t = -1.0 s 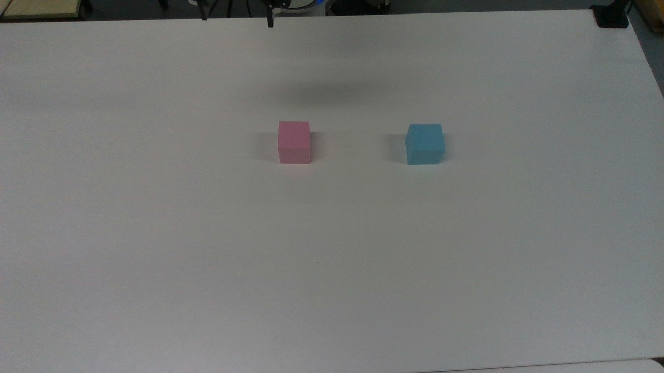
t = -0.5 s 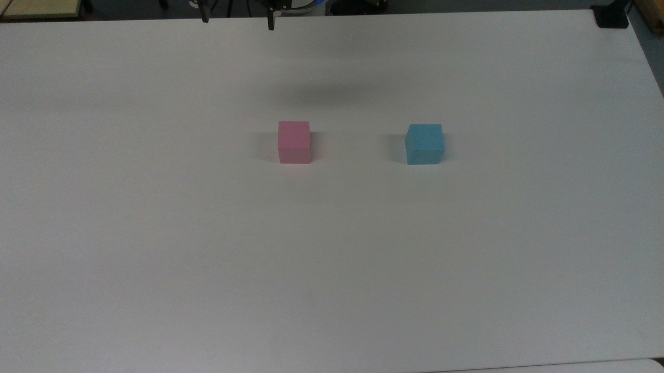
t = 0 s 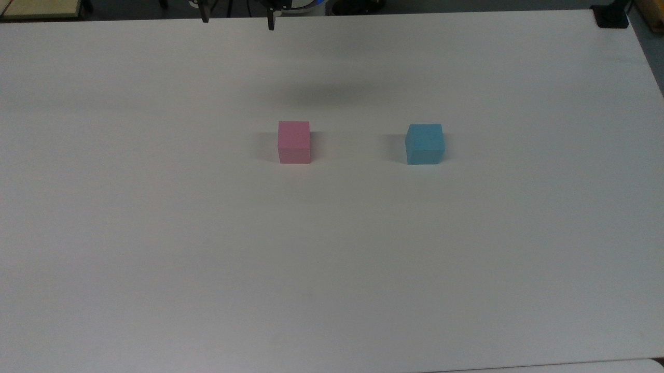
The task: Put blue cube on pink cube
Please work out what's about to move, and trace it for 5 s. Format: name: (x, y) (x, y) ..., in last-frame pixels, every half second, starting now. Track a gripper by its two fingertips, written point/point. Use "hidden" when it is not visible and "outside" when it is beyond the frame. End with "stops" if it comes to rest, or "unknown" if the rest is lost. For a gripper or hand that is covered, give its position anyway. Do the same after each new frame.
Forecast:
blue cube: (424, 144) (424, 144) (424, 144) (424, 144) (424, 144) (424, 144) (424, 144) (425, 144) (428, 140) (443, 104) (448, 58)
gripper: (212, 38)/(270, 41) (212, 38)/(271, 41) (225, 41)/(284, 41) (308, 46)/(365, 45) (396, 56)/(451, 53) (419, 82)/(470, 79) (413, 126)/(457, 124) (412, 138)/(455, 136) (420, 146)/(450, 145) (429, 123)/(459, 121) (434, 46)/(470, 43)

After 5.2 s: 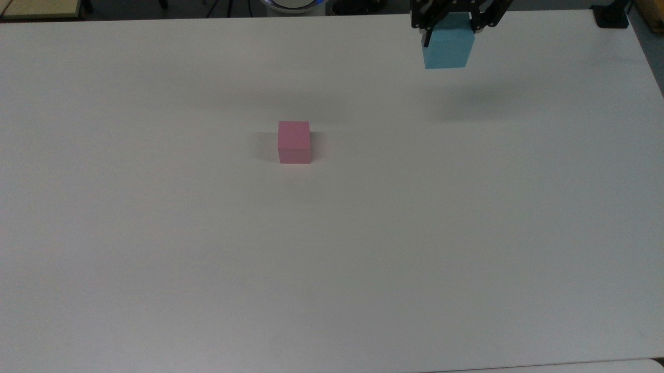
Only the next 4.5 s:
blue cube: (448, 40) (359, 57) (292, 70) (288, 90) (285, 110) (288, 119) stops
gripper: (426, 46)/(462, 43) (328, 72)/(364, 71) (277, 77)/(313, 76) (276, 106)/(308, 106) (276, 121)/(307, 121) (281, 131)/(311, 131) (277, 132)/(321, 131) (273, 128)/(320, 127) (256, 62)/(312, 62) (233, 44)/(291, 47)

